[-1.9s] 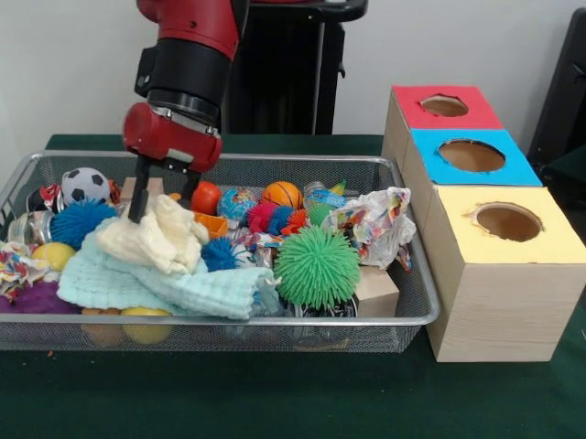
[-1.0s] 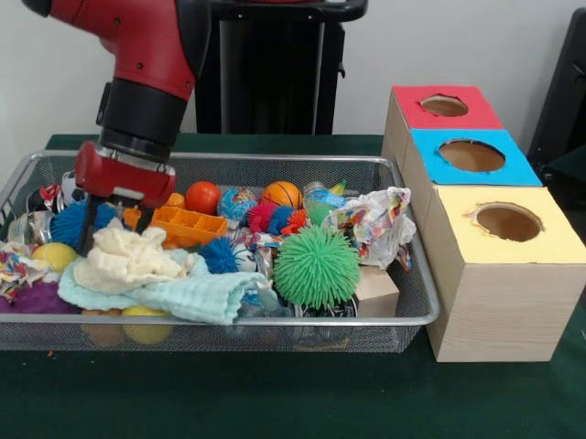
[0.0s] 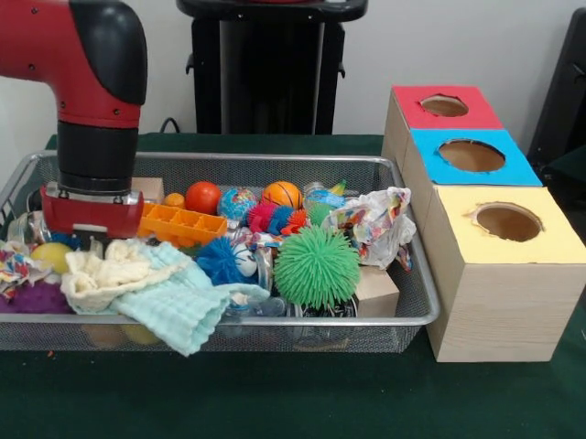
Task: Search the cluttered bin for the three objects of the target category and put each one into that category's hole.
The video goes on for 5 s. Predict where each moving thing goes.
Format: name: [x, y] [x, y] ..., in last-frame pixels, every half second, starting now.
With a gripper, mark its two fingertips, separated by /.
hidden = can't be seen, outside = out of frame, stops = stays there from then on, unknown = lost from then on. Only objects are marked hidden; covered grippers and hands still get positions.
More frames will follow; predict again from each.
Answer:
cream cloth: [116, 274] [137, 273] [166, 261] [201, 249] [266, 241] [331, 219] [342, 210] [362, 191] [378, 174] [368, 162] [347, 169]
light blue cloth: [172, 293] [186, 294] [200, 291] [213, 282] [240, 263] [271, 247] stops
tan plush animal: [105, 321] [113, 319] [121, 316] stops
purple spiky toy: [33, 302] [49, 300] stops
smooth yellow ball: [146, 319] [154, 318] [165, 317] stops
green spiky ball: [317, 267] [319, 267] [324, 266] [330, 266] [335, 265] [358, 262] stops
gripper: [89, 291]/[88, 291] [113, 287]/[112, 287] [147, 268]/[146, 268] [183, 252]/[182, 252] [261, 243]/[260, 243] [328, 221]/[327, 221] [344, 207]/[343, 207] [356, 191]/[355, 191] [402, 150]/[402, 151] [392, 131]/[392, 131] [364, 128]/[342, 131]

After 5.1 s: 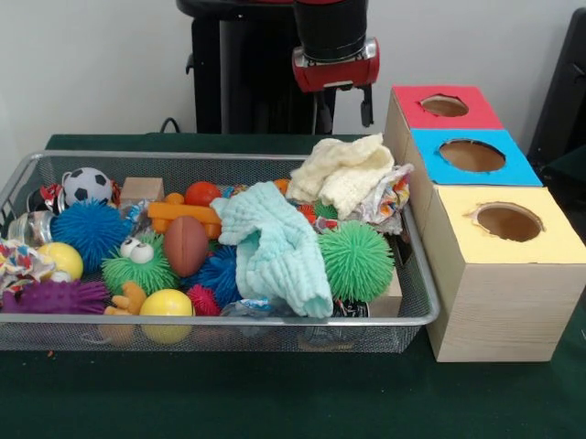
tan plush animal: [124, 314] [124, 314] [124, 314] [124, 314] [124, 314] [124, 314] [124, 314] [124, 314] [117, 315] stops
gripper: [361, 128]/[332, 132] [337, 138]/[307, 141] [292, 154]/[260, 156] [224, 173]/[190, 173] [169, 202]/[132, 202] [142, 236]/[104, 236] [137, 266]/[98, 266] [134, 292]/[96, 292] [119, 308]/[81, 309] [108, 320]/[71, 320] [129, 344]/[94, 346]

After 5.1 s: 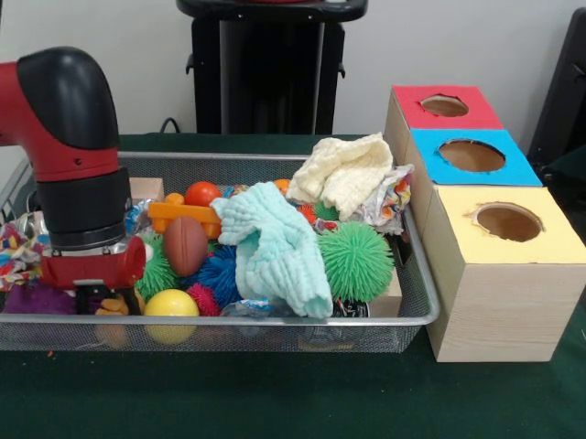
tan plush animal: [117, 317] [121, 316] [133, 313] [155, 304] [184, 281] [194, 262] [202, 250] [218, 228] [235, 193] [256, 173] [295, 161]
purple spiky toy: [45, 301] [47, 301] [58, 299] [74, 298] [96, 300] [101, 298] [107, 297] [121, 296] [157, 289] [173, 284] [188, 277]
smooth yellow ball: [171, 316] [172, 316] [176, 316] [194, 310] [223, 292] [233, 286] [240, 282] stops
brown toy football: [186, 246] [186, 246] [186, 246] [187, 244] [194, 236] [200, 233] [200, 230] [192, 234] [199, 235] [201, 235] [203, 234]
gripper: [126, 345]/[92, 346] [126, 344]/[94, 346] [124, 345]/[119, 346] [153, 338]/[148, 339] [179, 312]/[174, 313] [189, 293]/[184, 294] [197, 283]/[192, 285] [216, 260]/[210, 262] [235, 224]/[230, 225] [257, 202]/[251, 204] [300, 190]/[294, 192]

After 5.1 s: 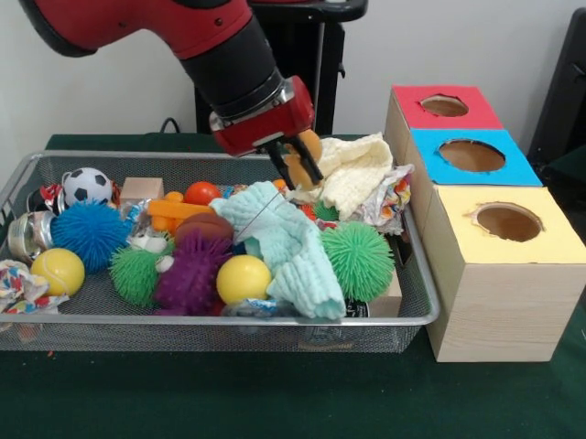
tan plush animal: [303, 159] [341, 149] [368, 133] [379, 113] [386, 101] [403, 112] [420, 115] [437, 115] [439, 94] [442, 87] [444, 92]
purple spiky toy: [191, 275] [199, 268] [206, 262] [210, 259] [211, 257] [211, 257] [207, 259] [201, 262] [163, 286] stops
smooth yellow ball: [244, 280] [251, 278] [257, 277] [260, 276] [261, 276] [261, 276] [260, 277] [259, 277] [254, 278] stops
brown toy football: [204, 234] [207, 232] [210, 229] [212, 227] [212, 226] [212, 226] [210, 227] [207, 228] [191, 241] stops
gripper: [307, 188]/[301, 190] [348, 178]/[343, 180] [372, 163]/[367, 166] [383, 136]/[377, 139] [389, 126]/[383, 128] [403, 137]/[398, 138] [429, 148]/[424, 149] [437, 142]/[431, 143] [441, 119]/[435, 121] [443, 106]/[438, 108] [444, 114]/[439, 115]

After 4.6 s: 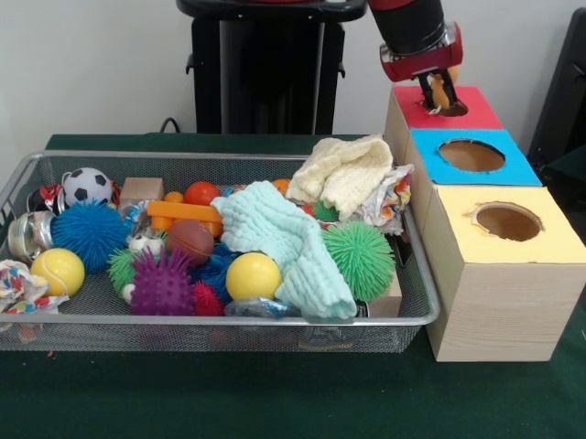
gripper: [443, 108]/[438, 109] [444, 115]/[439, 116] [444, 115]/[439, 117] [448, 115]/[438, 117] [457, 113]/[433, 119] [455, 101]/[430, 108] [450, 67]/[422, 75] [438, 54]/[409, 61] [415, 66]/[385, 71] [374, 91]/[342, 95] [324, 119]/[292, 122]

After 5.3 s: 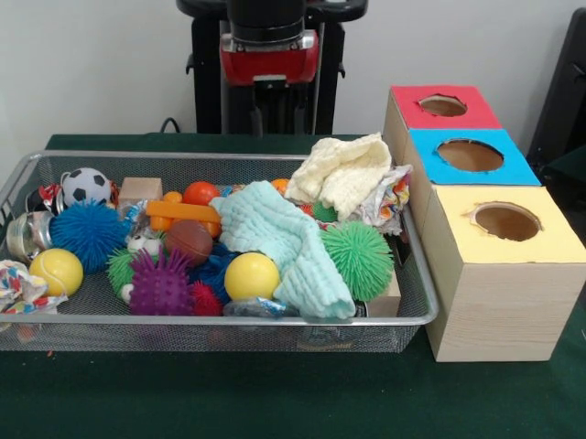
gripper: [291, 137]/[258, 139] [227, 160]/[192, 160] [144, 180]/[106, 176] [71, 201]/[28, 194] [28, 228]/outside [46, 256]/outside [66, 276]/[20, 271] [76, 295]/[31, 291] [59, 306]/[15, 302] [28, 315]/outside [2, 325]/outside

